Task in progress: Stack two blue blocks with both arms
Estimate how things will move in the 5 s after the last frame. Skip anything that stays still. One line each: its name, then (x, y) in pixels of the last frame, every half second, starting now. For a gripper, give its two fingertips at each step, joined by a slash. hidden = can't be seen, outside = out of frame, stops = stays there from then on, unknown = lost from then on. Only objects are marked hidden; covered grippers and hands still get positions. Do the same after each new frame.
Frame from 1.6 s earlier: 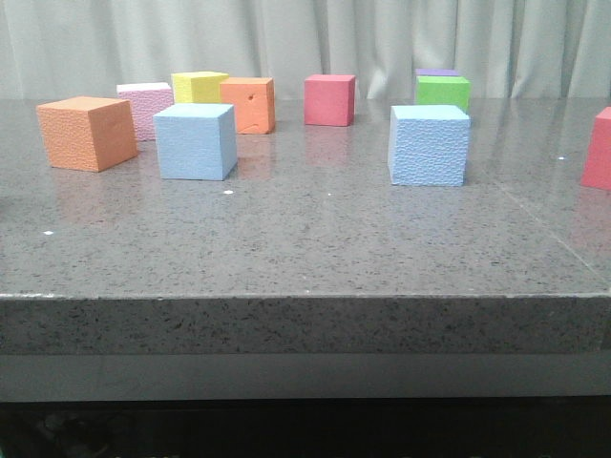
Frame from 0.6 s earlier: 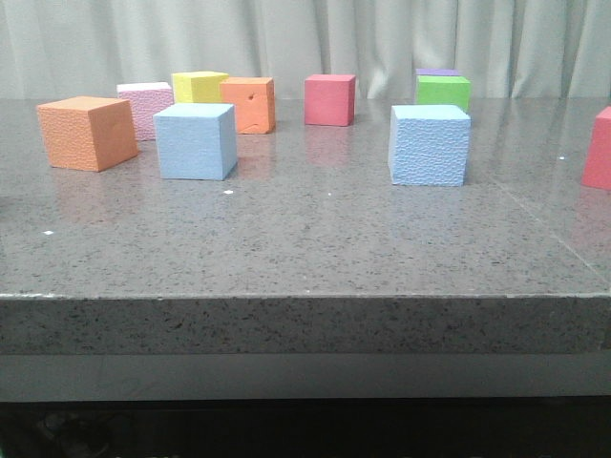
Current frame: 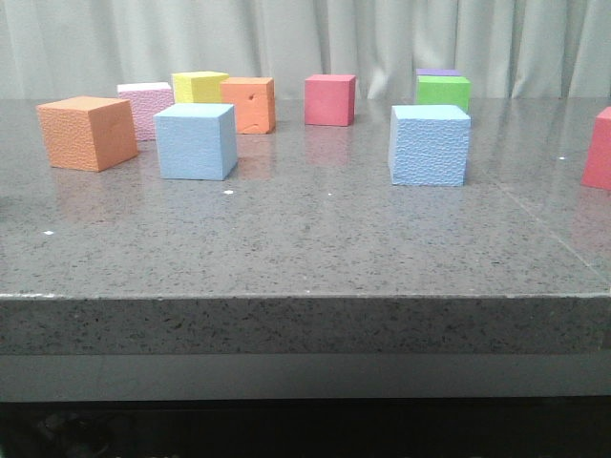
light blue foam block: (429, 145) (429, 145) (429, 145) (429, 145) (429, 145) (429, 145) (429, 145) (424, 127) (397, 107) (358, 120) (344, 134)
robot's right gripper: outside outside outside outside (474, 30)/(564, 23) (401, 68)/(481, 69) (386, 126)/(456, 127) (393, 132)/(448, 133) (347, 102)/(392, 91) (331, 146)/(352, 126) (324, 132)/(331, 112)

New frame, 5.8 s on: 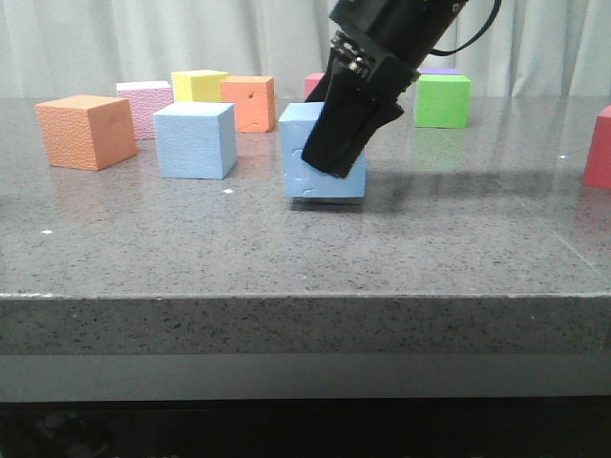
light blue foam block: (323, 150) (316, 158) (310, 166) stops
light blue foam block: (195, 141) (195, 141) (195, 141) (195, 141) (195, 141) (195, 141) (195, 141) (195, 141) (195, 141) (195, 141) (193, 128)
robot's left gripper: outside outside outside outside outside outside outside outside (160, 83)/(230, 90) (165, 129)/(232, 136) (178, 131)/(221, 135)
robot's right gripper: (310, 144)/(314, 128) (296, 152)/(299, 132) (296, 155)/(298, 132) (294, 111)/(298, 89) outside outside outside stops

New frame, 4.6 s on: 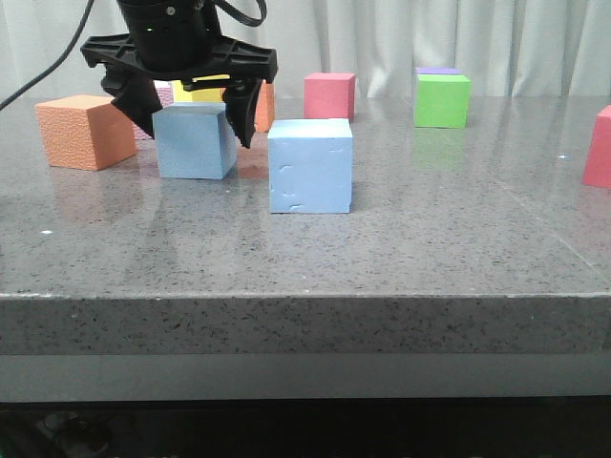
light blue foam block: (195, 141) (192, 124) (222, 43) (284, 55) (312, 86) (313, 81) (307, 88) stops
robot's left gripper: (169, 130)/(231, 136) (175, 126)/(218, 130) (209, 26)/(244, 29) (275, 38)/(286, 45) (305, 66)/(307, 80) (308, 61)/(307, 78) (307, 62)/(303, 81) (310, 54)/(307, 80) (306, 22)/(304, 45) outside outside

